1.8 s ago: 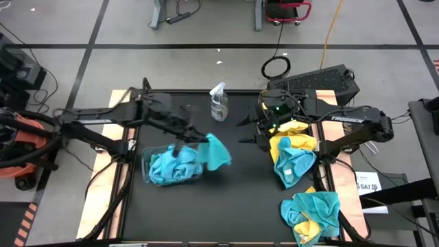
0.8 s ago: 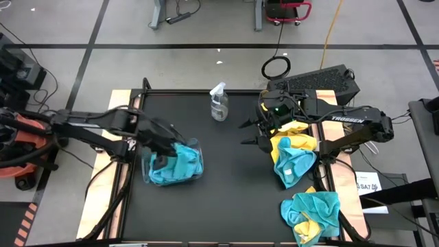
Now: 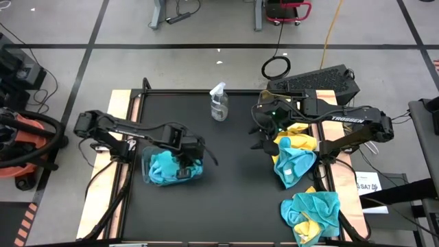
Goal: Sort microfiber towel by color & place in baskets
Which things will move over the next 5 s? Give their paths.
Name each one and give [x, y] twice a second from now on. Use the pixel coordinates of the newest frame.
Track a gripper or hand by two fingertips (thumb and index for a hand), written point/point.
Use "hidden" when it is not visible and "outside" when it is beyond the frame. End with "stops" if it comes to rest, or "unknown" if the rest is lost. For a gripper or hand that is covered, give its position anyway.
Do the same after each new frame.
teal microfiber towel: [187, 165] [187, 167] [187, 169] [185, 169] [182, 172] [181, 173] [182, 173] [182, 172] [182, 169] [186, 171] [185, 173]
light blue microfiber towel: [293, 163] [293, 163] [293, 163] [293, 163] [293, 163] [293, 163] [293, 163] [290, 163] [283, 163] [280, 161] [280, 161]
clear basket with blue towels: [172, 163] [171, 163] [171, 165] [171, 166] [171, 167] [171, 167] [171, 167] [171, 167] [171, 167] [177, 169] [179, 170]
robot's left gripper: [193, 166]/[193, 166] [190, 171]/[190, 172] [192, 170]/[193, 179] [197, 169]/[196, 179] [198, 165]/[195, 174] [200, 161]/[196, 171] [202, 152]/[200, 164] [183, 171]/[182, 181] [181, 184]/[181, 193] [190, 184]/[190, 190] [192, 178]/[189, 184]
robot's right gripper: [251, 148]/[249, 134] [256, 147]/[253, 134] [269, 149]/[268, 135] [289, 154]/[288, 141] [296, 162]/[299, 151] [292, 156]/[296, 145] [293, 155]/[293, 153] [288, 154]/[288, 154] [284, 153]/[284, 153] stops

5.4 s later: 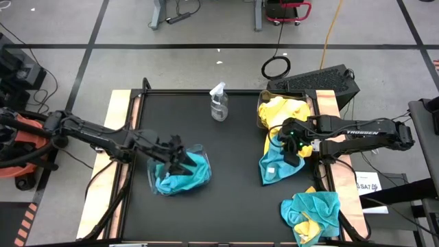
human hand on the right: outside outside outside outside [62, 95]/[70, 102] [158, 60]/[163, 67] [216, 25]/[221, 33] [276, 11]/[278, 20] [337, 10]/[336, 22] [375, 10]/[371, 23] outside
robot's left gripper: [196, 167]/[192, 175] [200, 160]/[195, 170] [201, 155]/[197, 166] [202, 151]/[198, 162] [201, 150]/[198, 161] [201, 149]/[197, 161] [199, 145]/[195, 157] [197, 161]/[193, 170] [196, 166]/[194, 172] [190, 176]/[190, 176] [177, 179]/[177, 179]
robot's right gripper: [281, 154]/[281, 154] [279, 156]/[280, 150] [243, 146]/[243, 134] [213, 156]/[211, 147] [195, 156]/[193, 146] [190, 154]/[190, 147] [194, 158]/[194, 157] [196, 161]/[196, 161] [200, 168]/[200, 168] [199, 168]/[198, 166] [206, 158]/[202, 149]

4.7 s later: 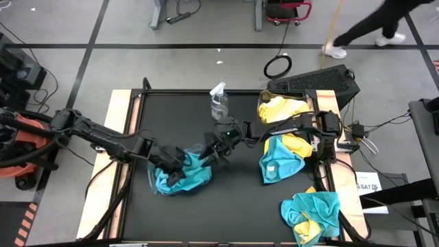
light blue microfiber towel: [280, 161] [280, 161] [280, 161] [280, 161] [279, 161] [276, 159] [271, 157] [273, 149] [265, 152] [251, 161] [249, 162]
yellow microfiber towel: [289, 145] [289, 145] [289, 145] [289, 145] [288, 147] [285, 148] [281, 150] [280, 152] [277, 153] [272, 153] [271, 153]
robot's left gripper: [185, 178]/[185, 178] [176, 182]/[176, 182] [182, 182]/[184, 187] [190, 176]/[190, 186] [200, 158]/[199, 169] [205, 146]/[204, 157] [209, 141]/[208, 152] [219, 141]/[218, 153] [222, 141]/[221, 153] [231, 148]/[230, 159] [240, 152]/[239, 165]
robot's right gripper: [201, 165]/[198, 159] [222, 155]/[218, 146] [275, 159]/[272, 148] [292, 168]/[292, 156] [287, 169]/[287, 159] [278, 168]/[279, 162] [273, 162]/[273, 162] [275, 148]/[275, 148] [267, 149]/[268, 145] [264, 154]/[265, 148] [264, 154]/[265, 147]

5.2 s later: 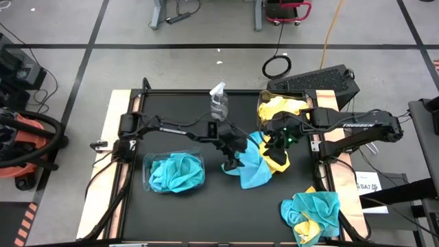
light blue microfiber towel: [249, 162] [249, 161] [246, 158] [232, 147] [198, 145] [164, 152] [163, 159] [166, 166] [169, 169] [171, 170] [174, 171]
robot's left gripper: [244, 153]/[243, 166] [240, 157]/[241, 166] [246, 157]/[246, 157] [231, 133]/[231, 133] [186, 133]/[186, 133] [154, 140]/[154, 140] [157, 154]/[157, 154] [156, 170]/[156, 170] [162, 175]/[162, 175] [163, 174]/[163, 174] [171, 174]/[171, 185]
robot's right gripper: [264, 155]/[265, 149] [266, 158]/[267, 152] [273, 157]/[274, 150] [275, 150]/[276, 143] [275, 148]/[276, 141] [275, 148]/[275, 140] [274, 147]/[275, 140] [274, 147]/[275, 140] [273, 147]/[274, 140] [273, 146]/[274, 139] [276, 147]/[278, 138]

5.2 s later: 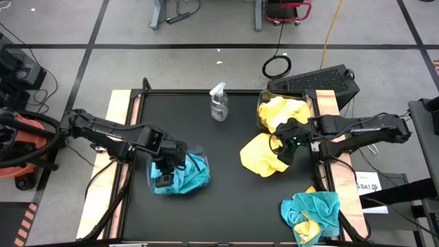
yellow microfiber towel: [265, 154] [265, 154] [265, 154] [264, 156] [264, 152] [272, 125] [288, 97] [282, 108] [281, 112] stops
robot's left gripper: [173, 173]/[172, 184] [164, 171]/[164, 182] [173, 166]/[172, 178] [180, 157]/[178, 169] [180, 156]/[178, 169] [186, 151]/[184, 164] [191, 147]/[189, 160] [195, 146]/[193, 159] [206, 142]/[203, 156] [211, 133]/[209, 148] [211, 132]/[209, 147]
robot's right gripper: [274, 150]/[277, 139] [270, 157]/[274, 147] [264, 160]/[269, 150] [264, 159]/[266, 154] [266, 156]/[266, 156] [277, 121]/[277, 121] [298, 97]/[298, 97] [284, 107]/[284, 107] [276, 120]/[276, 120] [276, 122]/[276, 122] [277, 118]/[280, 113]

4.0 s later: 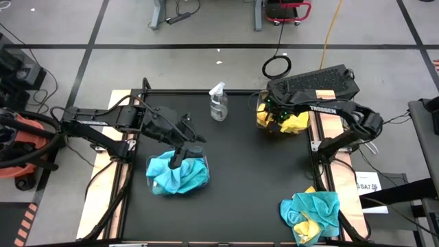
robot's left gripper: [206, 142]/[203, 156] [211, 133]/[209, 148] stops
robot's right gripper: [276, 120]/[276, 120] [276, 122]/[276, 122] [277, 118]/[280, 113] [278, 108]/[282, 103] [281, 109]/[284, 104] [285, 125]/[286, 119] [295, 145]/[294, 139] [306, 161]/[305, 155] [307, 182]/[303, 177] [322, 194]/[318, 188] [325, 210]/[319, 201]

